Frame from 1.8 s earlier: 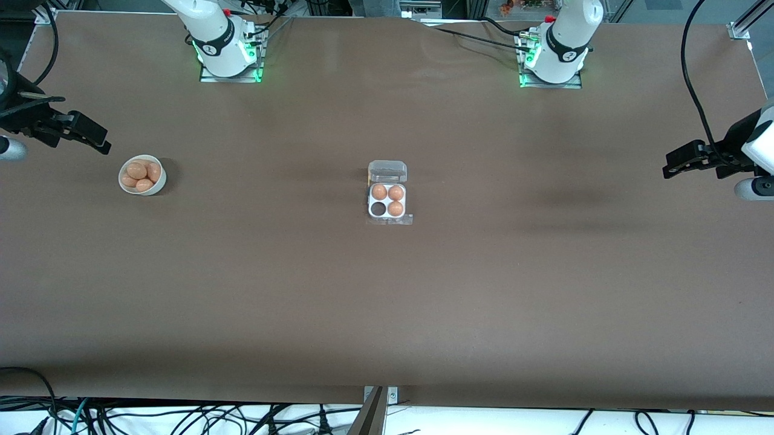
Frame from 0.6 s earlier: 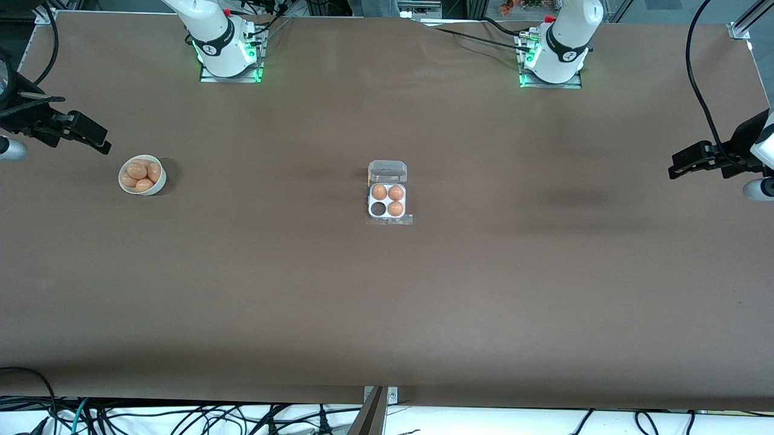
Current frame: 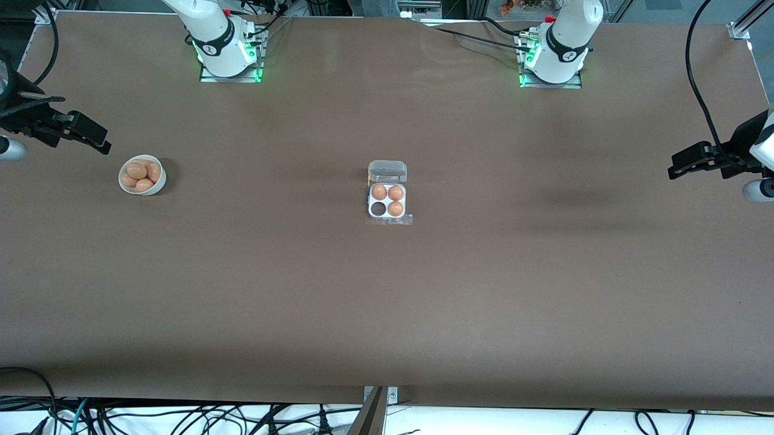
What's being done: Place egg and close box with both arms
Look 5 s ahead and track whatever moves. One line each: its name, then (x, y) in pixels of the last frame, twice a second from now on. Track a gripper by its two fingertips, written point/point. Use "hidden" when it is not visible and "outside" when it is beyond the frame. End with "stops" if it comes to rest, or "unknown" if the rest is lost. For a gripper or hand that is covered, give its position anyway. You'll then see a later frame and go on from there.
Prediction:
robot's right gripper: (59, 143)/(106, 150) (59, 143)/(106, 150) (60, 144)/(107, 150) (69, 158)/(112, 165) (97, 180)/(133, 183) (115, 178)/(147, 179) (113, 171)/(145, 171) (119, 170)/(149, 170) (127, 170)/(147, 171) stops

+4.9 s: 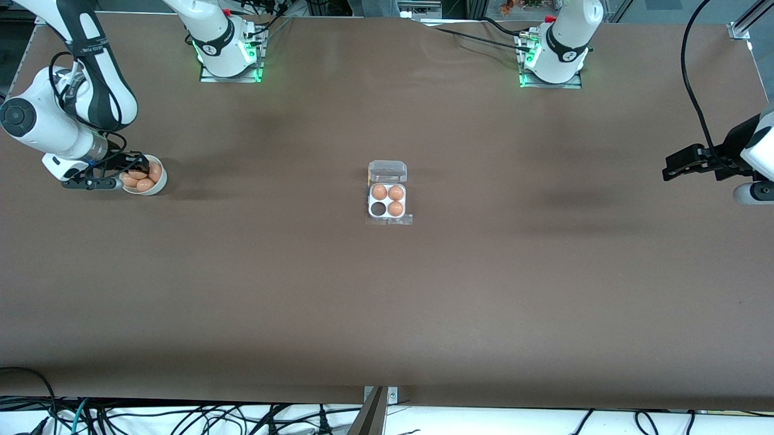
brown egg: (137, 170) (142, 177) (148, 184) (223, 197) (283, 204) hidden (380, 208) hidden hidden hidden (377, 208)
robot's right gripper: (130, 170)/(146, 170) (124, 169)/(140, 169) (130, 176)/(148, 177) (215, 191)/(233, 195) (312, 199)/(328, 205) (357, 195)/(372, 201) (370, 195)/(385, 201) (375, 196)/(389, 202) (374, 198)/(391, 205) (368, 201)/(398, 212) (351, 218)/(380, 232)

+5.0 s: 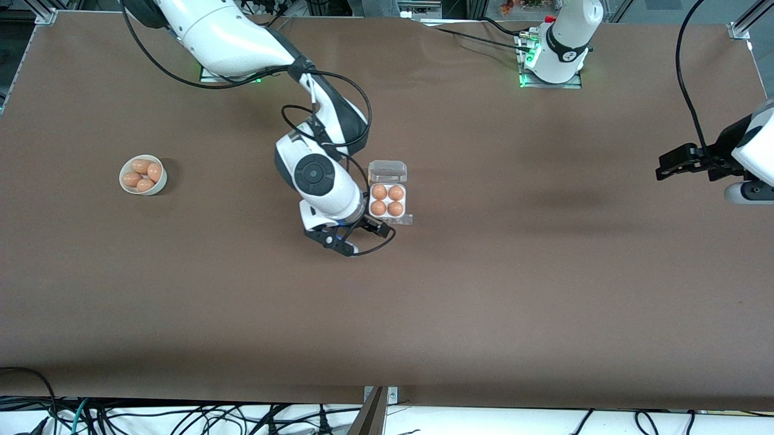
robot's left gripper: (658, 175)/(707, 175) (601, 172)/(647, 172) (517, 150)/(555, 150) (459, 128)/(463, 128) (426, 123)/(427, 123) (406, 132)/(406, 132) (393, 144)/(393, 144) (394, 162)/(394, 162) (416, 190)/(418, 190) (525, 208)/(556, 207) (620, 219)/(671, 215)
robot's right gripper: (349, 218)/(378, 232) (299, 226)/(331, 240) (224, 226)/(261, 232) (130, 181)/(173, 186) (62, 138)/(109, 148) (40, 138)/(89, 145) (39, 147)/(88, 154) (43, 152)/(92, 158) (47, 153)/(95, 158) stops

